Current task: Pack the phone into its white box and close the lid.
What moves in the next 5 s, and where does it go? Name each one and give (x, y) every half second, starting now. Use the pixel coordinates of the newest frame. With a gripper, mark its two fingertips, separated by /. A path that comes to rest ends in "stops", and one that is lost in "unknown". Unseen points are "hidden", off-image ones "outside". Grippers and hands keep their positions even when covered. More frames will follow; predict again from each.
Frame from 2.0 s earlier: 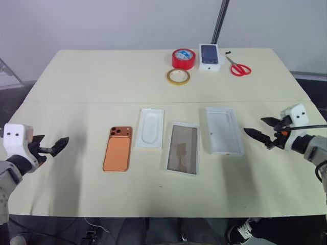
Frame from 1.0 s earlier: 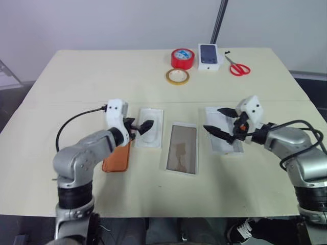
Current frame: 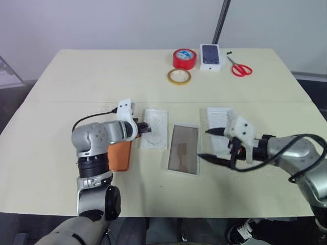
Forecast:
white insert tray: (155, 129) (150, 124) (145, 119) (156, 122) (160, 127) (164, 131) stops
white box base with brown interior: (183, 149) (179, 143) (174, 137) (172, 134) (170, 134) stops
left gripper: (151, 130)/(148, 126) (145, 124)/(142, 122) (138, 117)/(136, 118) (148, 120)/(147, 122) (141, 118)/(135, 119) (134, 116)/(124, 115) (130, 136)/(119, 128) (131, 149)/(121, 138) (130, 146)/(120, 136) (134, 148)/(125, 136) (136, 149)/(126, 138)
right gripper: (197, 155)/(205, 132) (188, 156)/(192, 138) (178, 158)/(180, 144) (178, 154)/(180, 133) (178, 139)/(181, 126) (179, 124)/(181, 119) (165, 119)/(167, 117) (160, 124)/(161, 122) (163, 127)/(165, 125) (168, 129)/(169, 127) (161, 128)/(163, 126)

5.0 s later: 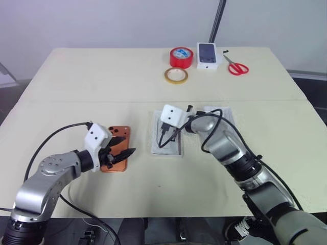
white insert tray: (166, 132) (168, 132) (169, 133) (169, 133) (169, 133) (172, 134) (170, 134) (171, 134) (176, 134) (172, 134) hidden
white box base with brown interior: (169, 134) (169, 134) (169, 134) (169, 134) (170, 134) (172, 134) (170, 134) (171, 134) (176, 135) (172, 135) (171, 135)
orange phone: (115, 149) (115, 149) (115, 149) (115, 149) (117, 149) (123, 147) (121, 149) (121, 149) (145, 117) (172, 129) (170, 134)
left gripper: (136, 149)/(126, 138) (136, 150)/(126, 139) (136, 149)/(126, 138) (121, 138)/(104, 135) (123, 149)/(109, 153) (131, 148)/(118, 154) (129, 144)/(122, 150) (119, 147)/(115, 151) (143, 116)/(139, 120) (171, 127)/(168, 129) (161, 120)/(158, 123)
right gripper: (161, 128)/(163, 126) (165, 132)/(166, 130) (167, 132)/(168, 130) (150, 137)/(151, 135) (134, 151)/(135, 148) (134, 153)/(135, 151) (134, 154)/(134, 152) (139, 143)/(140, 140) (186, 126)/(188, 124) (205, 129)/(206, 127) (205, 125)/(206, 124)

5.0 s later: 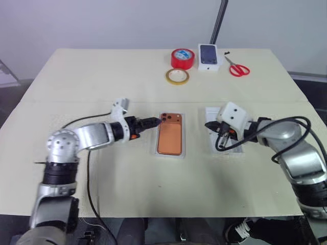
white box base with brown interior: (171, 135) (171, 135) (195, 141) (214, 149) (211, 149) stops
orange phone: (170, 134) (170, 134) (194, 140) (213, 149) (209, 149) stops
white box lid with orange phone print: (224, 131) (224, 131) (232, 133) (243, 134) (242, 133) (244, 133) (218, 137) (185, 143) (183, 148) (183, 150) (183, 154)
left gripper: (161, 120)/(158, 123) (151, 134)/(150, 136) (178, 140)/(177, 142) (196, 148)/(195, 150) (179, 134)/(177, 135) (171, 151)/(169, 152) (163, 139)/(161, 141) (153, 125)/(152, 127) (177, 134)/(176, 136) (154, 124)/(153, 126) (140, 127)/(138, 129)
right gripper: (205, 125)/(206, 124) (188, 135)/(189, 133) (205, 139)/(206, 137) (222, 150)/(223, 147) (226, 145)/(234, 133) (225, 141)/(233, 135) (205, 141)/(208, 144) (176, 145)/(180, 146) (187, 133)/(190, 133) (191, 143)/(204, 132) (195, 145)/(197, 141)

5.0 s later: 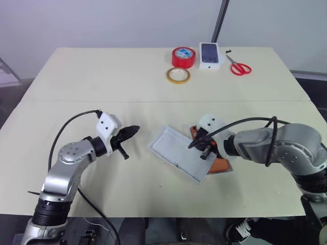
white box lid with orange phone print: (183, 154) (177, 142) (174, 145) (186, 146) (196, 145) (206, 144) (206, 145) (206, 147) (206, 148) (208, 148) (210, 148)
left gripper: (140, 127)/(138, 129) (130, 132)/(128, 134) (165, 139)/(163, 141) (177, 138)/(176, 140) (189, 136)/(188, 138) (201, 134)/(200, 136) (198, 141)/(197, 142) (192, 148)/(191, 150) (190, 157)/(189, 158) (195, 149)/(193, 150) (200, 142)/(198, 143)
right gripper: (195, 145)/(197, 141) (188, 145)/(191, 146) (184, 150)/(187, 151) (192, 143)/(195, 143) (200, 138)/(203, 136) (207, 132)/(210, 128) (215, 133)/(216, 130) (218, 135)/(220, 132) (222, 136)/(223, 134) (221, 143)/(222, 141) (221, 150)/(222, 148)

